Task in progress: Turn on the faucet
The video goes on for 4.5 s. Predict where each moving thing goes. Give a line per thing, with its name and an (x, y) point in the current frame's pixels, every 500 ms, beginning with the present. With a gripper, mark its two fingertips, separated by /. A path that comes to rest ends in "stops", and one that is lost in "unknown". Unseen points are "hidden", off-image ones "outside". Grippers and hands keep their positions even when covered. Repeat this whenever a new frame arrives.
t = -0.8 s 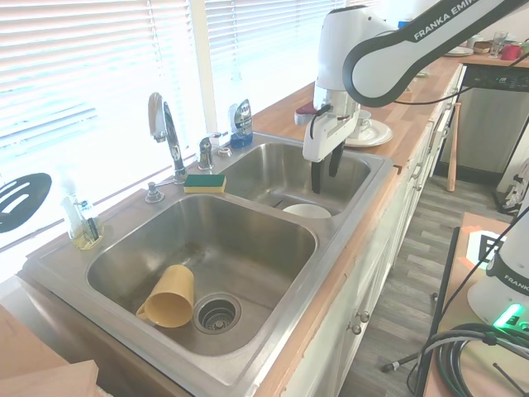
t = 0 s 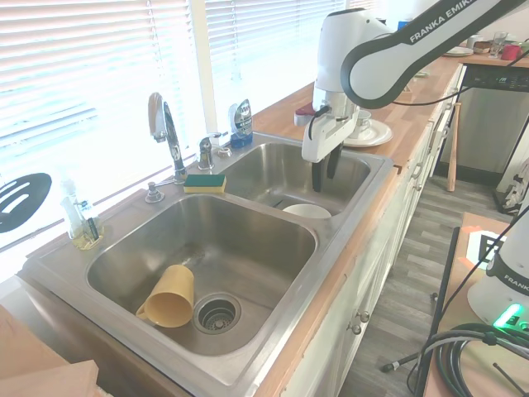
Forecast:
chrome faucet handle: (211, 138) (211, 138) (211, 138) (211, 138) (211, 138) (207, 136) (204, 135) stops
gripper: (332, 178)/(319, 193) (329, 184)/(323, 190) (287, 172)/(284, 174) (241, 164)/(241, 164) (227, 157)/(227, 157) (214, 149)/(214, 149) (206, 137)/(206, 137) (207, 129)/(207, 129) (244, 164)/(244, 164) (295, 170)/(295, 170)

